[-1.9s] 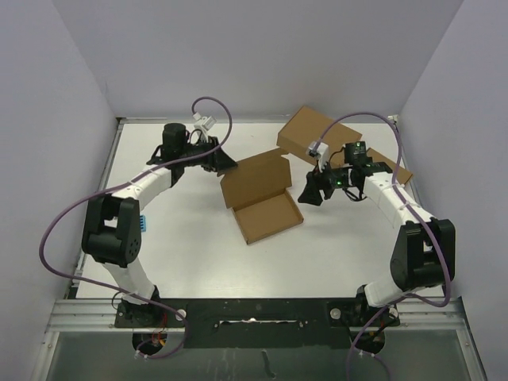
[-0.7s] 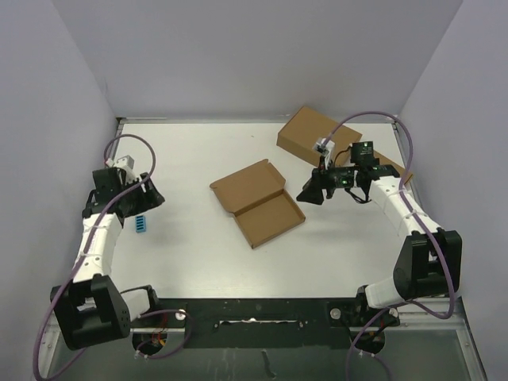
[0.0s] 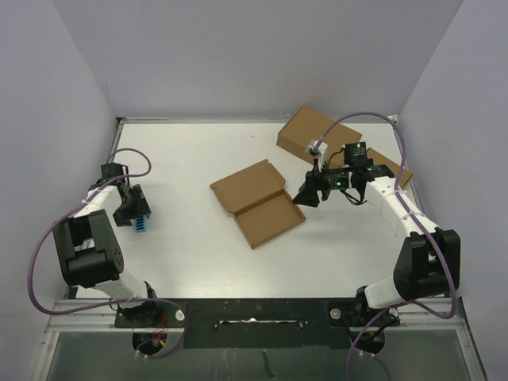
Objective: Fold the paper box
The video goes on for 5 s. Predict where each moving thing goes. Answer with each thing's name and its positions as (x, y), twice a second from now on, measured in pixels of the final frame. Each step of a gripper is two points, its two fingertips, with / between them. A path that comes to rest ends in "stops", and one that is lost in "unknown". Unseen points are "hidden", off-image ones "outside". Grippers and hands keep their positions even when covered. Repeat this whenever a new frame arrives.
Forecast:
small blue block: (141, 224) (142, 223) (175, 212) (228, 210) (273, 207) (269, 215) (266, 219) stops
robot's left gripper: (131, 224)/(147, 217) (138, 225)/(146, 222) (173, 214)/(181, 212) (241, 218)/(247, 219) (271, 204)/(278, 207) (268, 214)/(275, 217) (263, 217)/(270, 221) (260, 214)/(270, 220) (232, 195)/(257, 204) (201, 197)/(218, 187) (209, 191)/(216, 182)
robot's right gripper: (293, 201)/(299, 190) (293, 201)/(299, 190) (298, 198)/(304, 188) (304, 194)/(310, 185) (309, 192)/(315, 183) (311, 191)/(317, 183) stops

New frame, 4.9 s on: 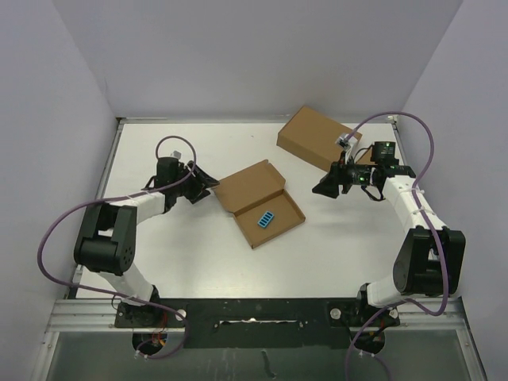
brown cardboard box with hinged lid: (258, 202) (258, 202) (258, 202) (260, 206) (260, 212) (261, 217) (261, 217) (262, 214) (267, 198) (269, 188) (269, 186)
small blue block: (266, 219) (266, 219) (266, 219) (264, 225) (256, 237) (253, 241) (253, 241) (256, 239) (261, 223) (266, 212) (267, 209)
robot's left gripper: (209, 192)/(217, 183) (210, 194)/(217, 186) (216, 193)/(217, 191) (219, 189)/(220, 188) (229, 183)/(230, 183) (232, 183)/(234, 183) (233, 183)/(235, 183) (234, 182)/(235, 183) (237, 168)/(238, 168) stops
robot's right gripper: (313, 189)/(320, 181) (313, 189)/(320, 181) (313, 189)/(320, 181) (312, 190)/(319, 182) (308, 194)/(314, 190) (300, 195)/(307, 193) (297, 194)/(300, 193) (298, 191)/(299, 190) (299, 178)/(301, 178) (298, 163)/(300, 162) (299, 166)/(301, 165)

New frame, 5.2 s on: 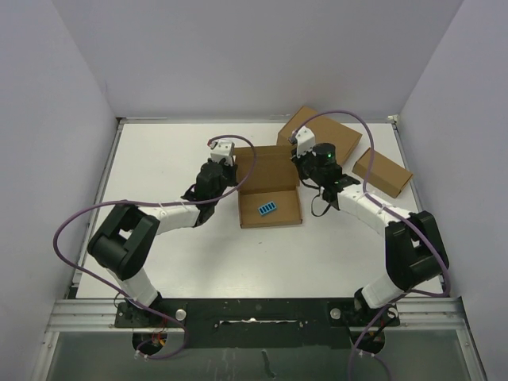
brown cardboard box with hinged lid: (269, 186) (267, 182) (264, 186) (264, 189) (263, 192) (263, 195) (261, 191) (258, 180) (260, 176) (256, 177) (252, 178)
small blue block: (268, 208) (264, 203) (261, 207) (261, 209) (259, 212) (259, 215) (257, 210) (255, 200) (258, 194) (255, 193) (251, 197)
robot's left gripper: (236, 164)/(237, 164) (234, 160)/(236, 160) (234, 164)/(236, 165) (235, 167)/(236, 167) (234, 170)/(236, 170) (234, 173)/(236, 174) (234, 171)/(236, 171) (231, 154)/(233, 154) (231, 157)/(239, 159) (223, 158)/(237, 161) (206, 169)/(220, 168)
robot's right gripper: (295, 161)/(297, 160) (294, 158)/(296, 157) (293, 164)/(295, 163) (295, 169)/(297, 168) (294, 173)/(296, 172) (294, 176)/(296, 175) (294, 174)/(295, 172) (288, 161)/(290, 160) (288, 155)/(290, 154) (283, 153)/(285, 151) (279, 154)/(281, 153)

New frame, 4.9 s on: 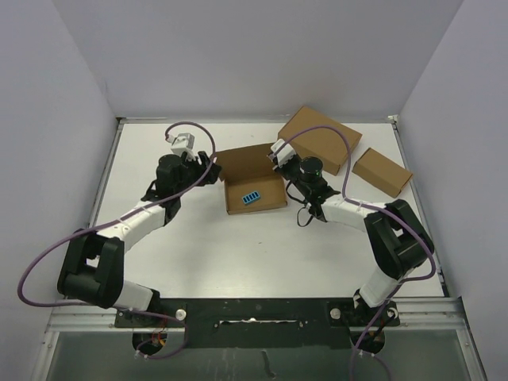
brown cardboard box with hinged lid: (252, 179) (251, 178) (251, 179) (251, 179) (251, 179) (252, 178) (254, 179) (254, 183) (252, 186) (251, 190) (250, 192)
robot's left gripper: (207, 167)/(221, 167) (206, 159)/(214, 160) (209, 162)/(216, 163) (214, 166)/(218, 167) (217, 163)/(218, 163) (223, 162)/(224, 162) (223, 167)/(224, 167) (225, 169)/(226, 169) (223, 173)/(225, 173) (222, 177)/(223, 177) (221, 180)/(223, 180)
robot's right gripper: (279, 154)/(281, 153) (278, 156)/(280, 154) (278, 156)/(280, 154) (278, 156)/(280, 154) (278, 156)/(280, 154) (281, 157)/(283, 155) (281, 158)/(283, 157) (283, 163)/(285, 162) (282, 169)/(284, 168) (280, 174)/(282, 173) (280, 179)/(282, 178)

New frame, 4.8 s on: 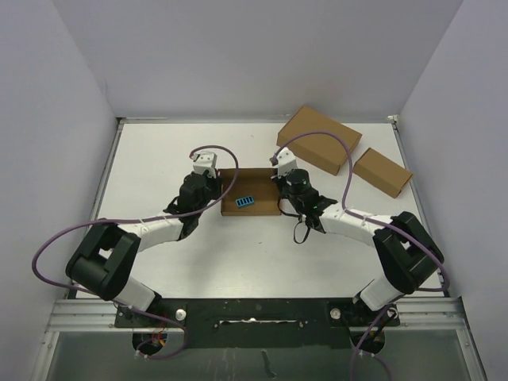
brown cardboard box with hinged lid: (250, 191) (250, 193) (250, 195) (255, 195) (258, 198) (260, 200) (260, 199) (261, 192) stops
small blue block: (245, 202) (245, 202) (245, 202) (250, 203) (250, 207) (250, 210) (248, 212) (251, 208) (250, 207) stops
robot's left gripper: (221, 179)/(223, 179) (221, 181)/(223, 181) (221, 182)/(223, 183) (223, 185)/(225, 185) (225, 185)/(227, 186) stops
robot's right gripper: (280, 178)/(282, 177) (280, 181)/(282, 180) (280, 183)/(282, 181) (276, 185)/(285, 178) (287, 186)/(300, 174) (294, 190)/(301, 181) (292, 184)/(294, 182) (288, 172)/(289, 171) (286, 169)/(288, 168) (286, 174)/(288, 173) (286, 179)/(288, 179)

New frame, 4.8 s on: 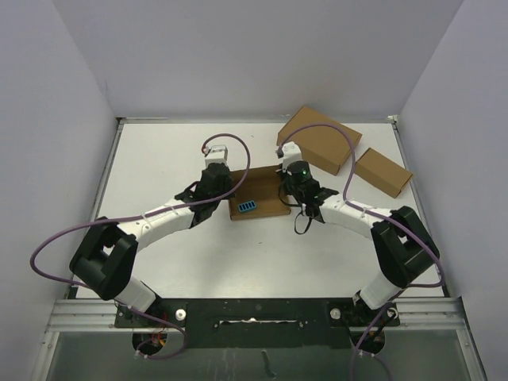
brown cardboard box with hinged lid: (259, 193) (258, 195) (257, 196) (252, 192) (247, 190) (246, 192) (246, 194) (246, 194) (248, 196) stops
small blue block: (247, 206) (246, 207) (245, 206) (240, 203) (235, 202) (234, 203) (234, 204) (233, 205) (235, 207) stops
robot's left gripper: (229, 184)/(230, 184) (229, 187)/(230, 187) (229, 189)/(230, 189) (220, 184)/(222, 184) (214, 186)/(216, 186) stops
robot's right gripper: (286, 178)/(288, 177) (287, 184)/(289, 183) (286, 186)/(288, 185) (277, 175)/(279, 175) (270, 172)/(272, 171) (270, 174)/(271, 174) (271, 179)/(273, 178) (270, 179)/(273, 178) (264, 194)/(277, 182) (282, 192)/(295, 176) (283, 190)/(291, 178)

